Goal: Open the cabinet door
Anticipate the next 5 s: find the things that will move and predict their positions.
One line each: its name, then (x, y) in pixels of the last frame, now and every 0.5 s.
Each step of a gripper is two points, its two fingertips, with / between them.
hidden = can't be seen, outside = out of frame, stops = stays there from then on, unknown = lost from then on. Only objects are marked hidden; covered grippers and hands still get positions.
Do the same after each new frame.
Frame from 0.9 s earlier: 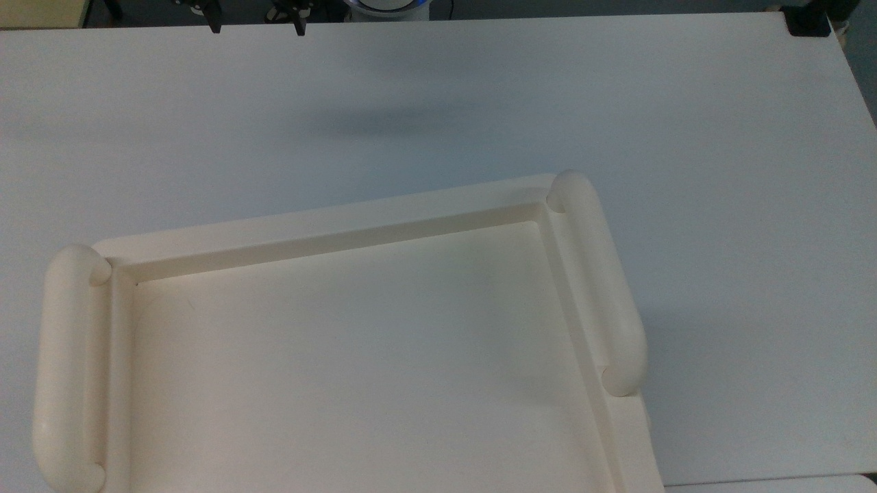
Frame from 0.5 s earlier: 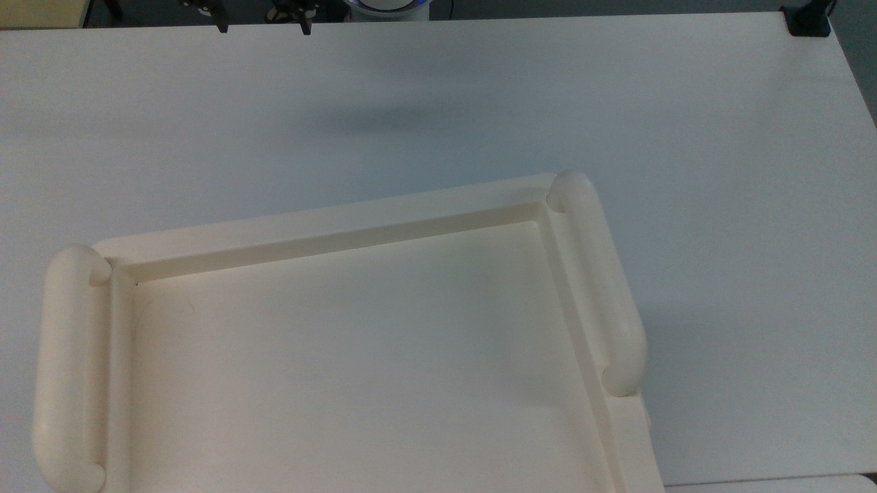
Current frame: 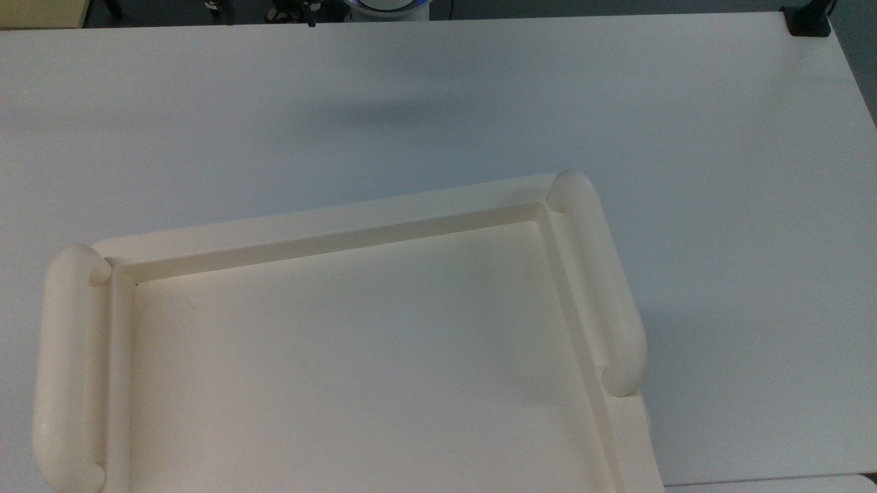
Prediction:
gripper: (241, 23)/(315, 25) (247, 27)/(320, 29) (243, 67)/(320, 63) (305, 105)/(386, 93) (327, 120)/(415, 109) (386, 183)/(476, 179) (438, 233)/(505, 232) (462, 237)/(495, 236) (471, 239)/(485, 238) (470, 235)/(484, 234) (446, 180)/(460, 180)

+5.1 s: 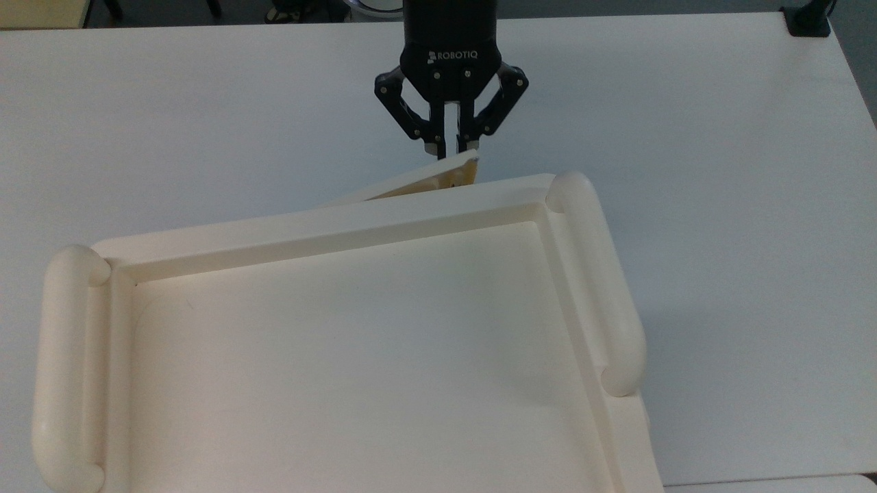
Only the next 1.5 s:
white cabinet door: (340, 244) (288, 192) (238, 177) (203, 175)
gripper: (443, 175)/(457, 174) (292, 67)/(362, 67) (237, 5)/(317, 6) (237, 8)/(316, 8)

